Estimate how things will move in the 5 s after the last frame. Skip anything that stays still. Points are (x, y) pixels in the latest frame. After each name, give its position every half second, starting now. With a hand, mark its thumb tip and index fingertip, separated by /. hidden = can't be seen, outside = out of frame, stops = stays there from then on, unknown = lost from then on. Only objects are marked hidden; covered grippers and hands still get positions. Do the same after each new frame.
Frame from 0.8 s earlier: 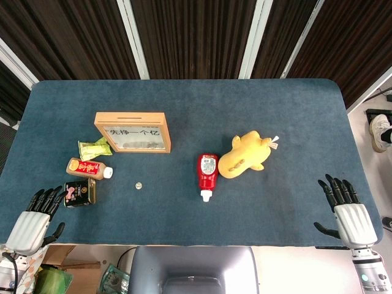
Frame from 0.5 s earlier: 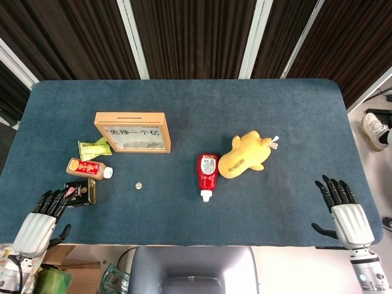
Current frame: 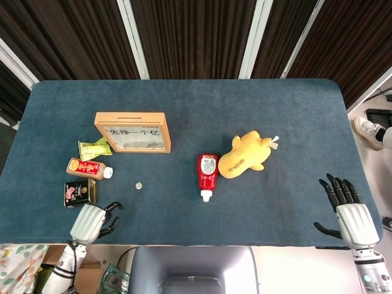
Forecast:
left robot hand: (118, 218)/(122, 208) (128, 202)/(132, 195) (137, 190)/(140, 184) (137, 189)/(139, 184) (137, 188)/(139, 183) (138, 187)/(139, 183) (138, 186)/(139, 183) (140, 185)/(140, 182) (128, 166)/(128, 162) (113, 137)/(113, 133) (119, 117)/(118, 114)

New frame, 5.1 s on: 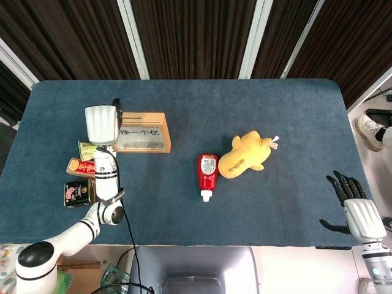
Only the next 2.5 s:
left robot hand: (121, 114)/(121, 110) (130, 113)/(129, 108) (133, 113)/(132, 107) (131, 112)/(131, 104) (135, 115)/(136, 98) (104, 158)/(109, 132)

